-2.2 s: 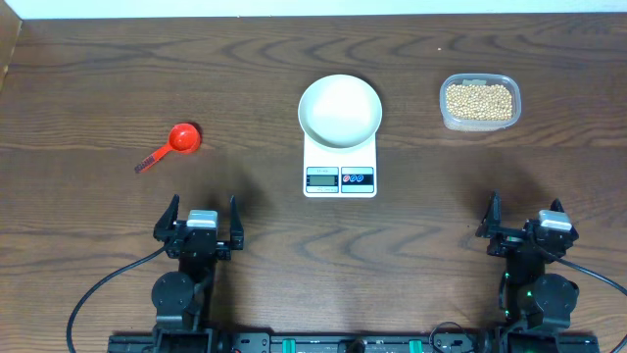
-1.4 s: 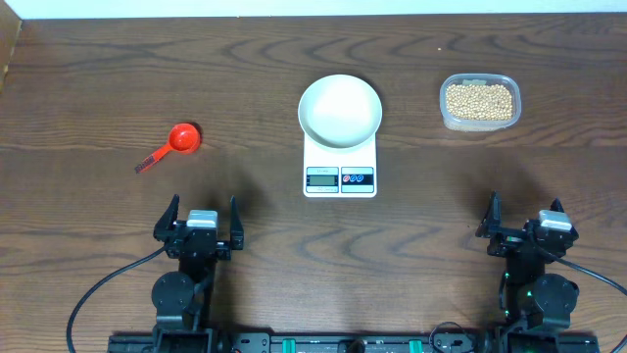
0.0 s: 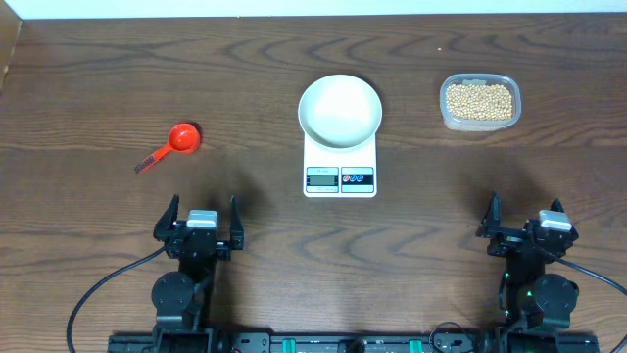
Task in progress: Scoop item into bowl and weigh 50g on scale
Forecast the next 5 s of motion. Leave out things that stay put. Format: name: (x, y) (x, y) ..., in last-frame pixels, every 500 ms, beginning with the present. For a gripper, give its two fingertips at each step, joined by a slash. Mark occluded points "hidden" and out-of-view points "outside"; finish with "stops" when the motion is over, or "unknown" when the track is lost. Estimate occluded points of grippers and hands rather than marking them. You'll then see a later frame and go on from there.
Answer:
robot's left gripper: (180, 196)/(232, 200) (180, 196)/(232, 200) (180, 196)/(232, 200) (183, 199)/(233, 201) (185, 160)/(237, 166) (194, 121)/(235, 126) (181, 89)/(215, 88) (145, 106)/(188, 108) (157, 127)/(183, 130) (157, 119)/(179, 123) (165, 124)/(176, 126)

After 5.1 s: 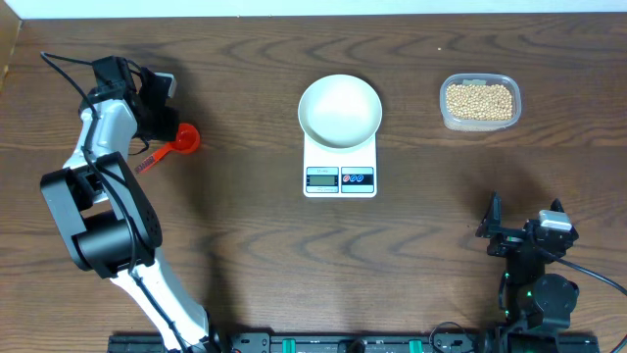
red measuring scoop: (174, 145) (178, 145) (185, 145) (193, 143) (206, 139) (214, 137) (214, 137) (214, 137) (213, 136) (210, 126) (218, 89)
robot's left gripper: (165, 124)/(176, 126) (175, 133)/(182, 134) (179, 133)/(180, 133) (174, 135)/(176, 135) (165, 136)/(198, 119) (184, 110)/(216, 106) (185, 114)/(214, 112) (191, 117)/(210, 116) (198, 125)/(210, 124) (204, 122)/(205, 122) (196, 91)/(196, 89)

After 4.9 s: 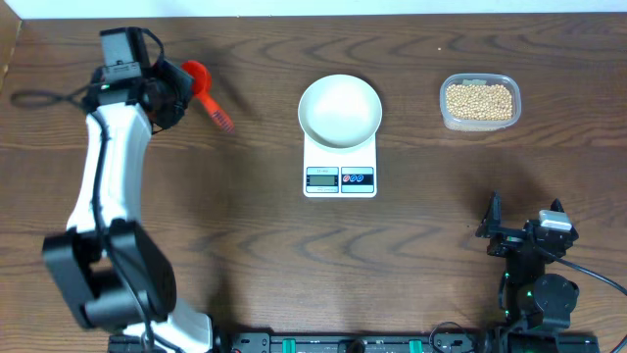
red measuring scoop: (204, 89) (276, 89) (317, 98) (358, 106) (355, 107) (354, 110) (357, 116) (360, 119) (370, 114) (386, 107) (408, 99)
robot's left gripper: (188, 91)/(189, 90) (270, 101)/(270, 99) (340, 117)/(341, 115) (336, 113)/(337, 111) (331, 112)/(332, 110) (330, 116)/(330, 114) (340, 127)/(341, 126) (340, 128)/(341, 126) (340, 128)/(340, 126) (336, 148)/(342, 111) (312, 114)/(340, 93)
robot's right gripper: (495, 193)/(552, 201) (495, 193)/(552, 201) (497, 190)/(556, 198) (464, 193)/(521, 180) (437, 147)/(477, 119) (408, 127)/(424, 110) (384, 124)/(397, 121) (374, 124)/(382, 125) (371, 127)/(372, 127) (376, 124)/(376, 124) (419, 109)/(419, 109)

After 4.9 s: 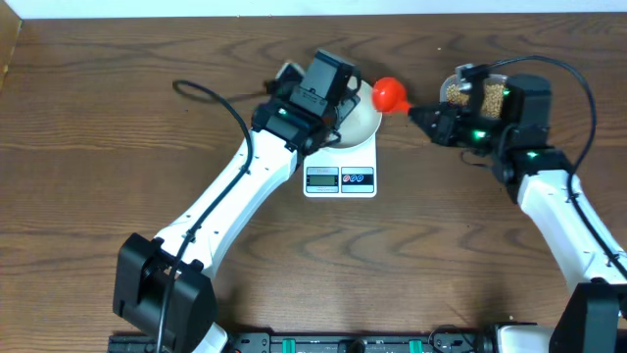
red measuring scoop: (400, 101) (440, 93) (480, 86) (508, 83) (516, 87) (515, 89) stops
robot's left gripper: (320, 119)/(344, 93) (286, 90)/(324, 87) (282, 82)/(324, 85) (284, 101)/(325, 105) (291, 118)/(330, 122) (316, 151)/(349, 158) (335, 184)/(336, 185) (341, 178)/(343, 178) (351, 184)/(352, 184) (352, 176)/(353, 177) (347, 174)/(348, 174)
robot's right gripper: (411, 112)/(411, 112) (444, 121)/(444, 121) (505, 77)/(505, 77) (509, 91)/(509, 91) (519, 93)/(519, 93) (516, 97)/(516, 97) stops

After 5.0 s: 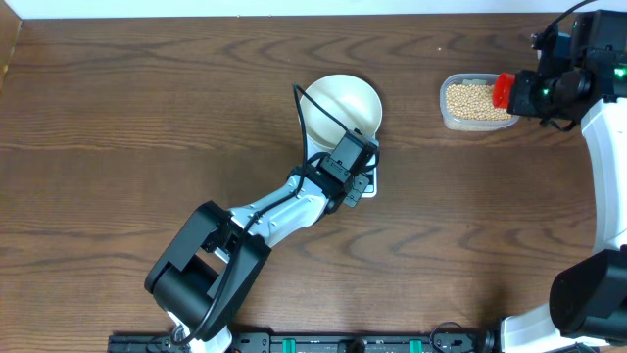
robot's left gripper: (347, 174)/(348, 174) (346, 175)/(348, 176) (347, 177)/(348, 178) (346, 177)/(347, 178) (343, 180)/(344, 181) (344, 146)/(346, 147) (338, 161)/(339, 162) (343, 168)/(344, 169) (348, 175)/(349, 176) (347, 172)/(348, 173) (342, 170)/(343, 171)

